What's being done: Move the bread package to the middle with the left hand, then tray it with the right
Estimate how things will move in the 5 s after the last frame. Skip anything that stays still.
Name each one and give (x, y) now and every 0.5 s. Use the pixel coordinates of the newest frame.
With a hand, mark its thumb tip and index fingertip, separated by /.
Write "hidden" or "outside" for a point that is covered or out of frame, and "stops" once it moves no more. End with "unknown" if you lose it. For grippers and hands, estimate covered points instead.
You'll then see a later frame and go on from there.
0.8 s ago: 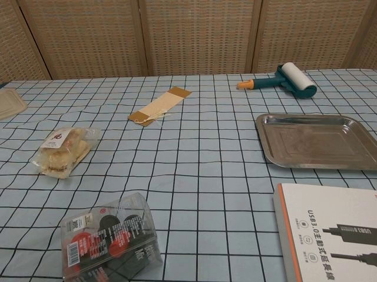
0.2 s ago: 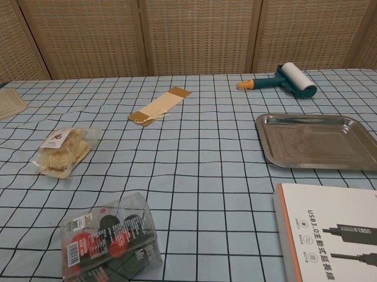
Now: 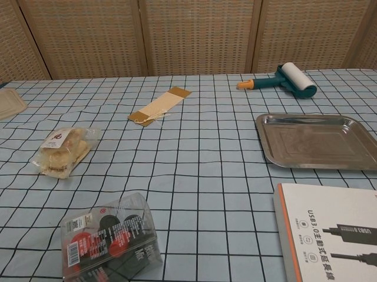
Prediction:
bread in clear plastic package: (65, 152) (65, 152) (67, 151) (68, 144) (84, 120) (166, 119) (225, 130) (227, 139) stops
left robot hand: outside (0, 135)/(25, 89) (27, 151)/(56, 109) (48, 158)/(79, 120) (64, 132)/(88, 99) (148, 129)/(169, 96) (197, 127)/(217, 88) (180, 118)/(204, 69) outside outside outside
right robot hand: outside outside outside outside outside outside outside outside outside (280, 157)/(247, 90) (252, 158)/(225, 100)

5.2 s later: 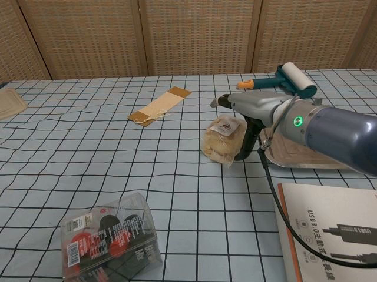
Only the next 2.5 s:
bread in clear plastic package: (226, 139) (223, 143) (225, 123) (283, 110) (317, 124) (316, 133)
right robot hand: (236, 159)/(211, 106) (232, 161)/(209, 122) (235, 142)/(212, 106) (289, 129)/(269, 93) (318, 134)/(303, 90) (350, 134)/(331, 74)

